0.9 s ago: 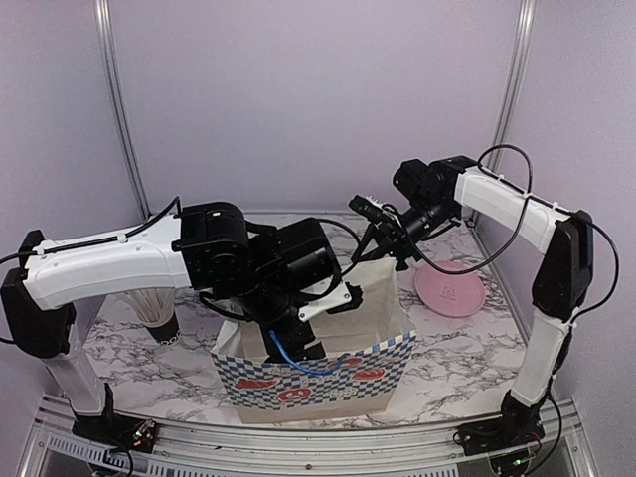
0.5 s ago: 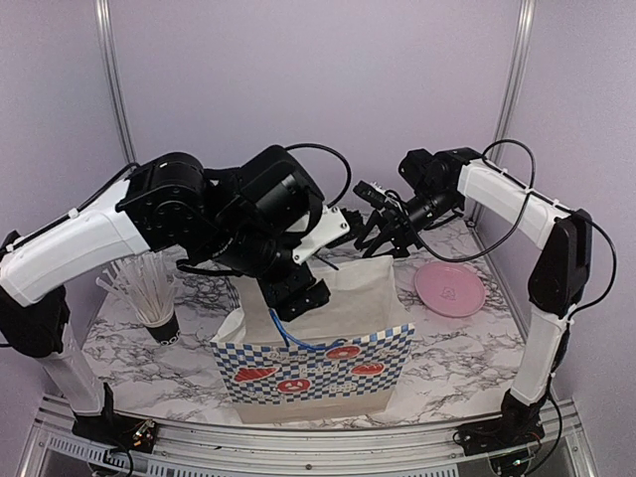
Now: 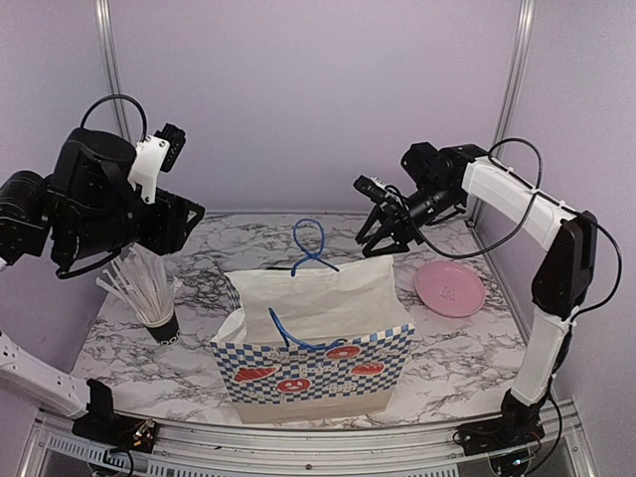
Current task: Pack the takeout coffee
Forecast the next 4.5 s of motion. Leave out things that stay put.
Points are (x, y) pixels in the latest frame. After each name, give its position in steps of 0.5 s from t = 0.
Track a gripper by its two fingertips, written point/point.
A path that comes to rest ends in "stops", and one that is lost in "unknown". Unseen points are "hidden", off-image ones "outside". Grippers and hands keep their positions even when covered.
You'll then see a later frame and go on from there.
white paper-wrapped straw: (152, 294) (152, 294) (152, 294) (152, 294) (140, 257) (151, 191) (219, 172) (268, 246) (278, 325) (280, 346)
robot's left gripper: (174, 200)/(204, 213) (127, 254)/(146, 254) (127, 265)/(141, 265) (145, 268)/(146, 268) (126, 212)/(127, 212) (125, 148)/(125, 147) (180, 118)/(180, 118) (261, 178)/(262, 178) (283, 217)/(310, 224) (172, 170)/(221, 180)
robot's right gripper: (365, 254)/(359, 242) (365, 247)/(360, 234) (365, 247)/(360, 236) (364, 248)/(360, 236) (362, 246)/(358, 235) (362, 246)/(358, 235) (363, 242)/(361, 231) (364, 242)/(362, 232) (367, 242)/(365, 228) (414, 195)/(435, 173)

